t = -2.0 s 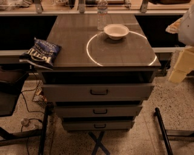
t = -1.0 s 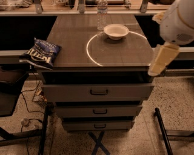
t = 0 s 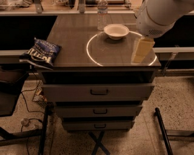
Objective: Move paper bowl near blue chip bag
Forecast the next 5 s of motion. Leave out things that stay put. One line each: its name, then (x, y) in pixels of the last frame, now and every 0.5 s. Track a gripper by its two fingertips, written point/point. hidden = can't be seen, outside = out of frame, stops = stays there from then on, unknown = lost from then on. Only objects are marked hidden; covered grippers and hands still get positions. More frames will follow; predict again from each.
white paper bowl: (116, 31) (116, 31) (116, 31) (116, 31) (116, 31) (116, 31) (116, 31) (115, 28) (116, 26) (117, 24) (118, 23)
robot gripper: (134, 9)/(134, 63) (128, 10)/(127, 59) (121, 10)/(121, 55) (123, 10)/(122, 51) (125, 9)/(122, 48) (126, 8)/(122, 45) (124, 11)/(121, 40) (121, 20)/(120, 31) (120, 24)/(120, 30) (121, 25)/(120, 29) (122, 24)/(121, 28)

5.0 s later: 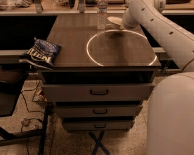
white paper bowl: (118, 23) (121, 16) (122, 8) (117, 4) (106, 13) (95, 28) (94, 44) (90, 43) (84, 43) (80, 45) (80, 48)
robot gripper: (122, 24)/(121, 28) (126, 16)/(125, 21) (128, 7)/(127, 13) (125, 4)/(124, 10) (116, 13)/(116, 19) (107, 27)/(107, 34) (102, 43)/(104, 48) (98, 45)/(100, 50) (93, 45)/(95, 50) (89, 47)/(92, 52) (88, 49)/(91, 54)

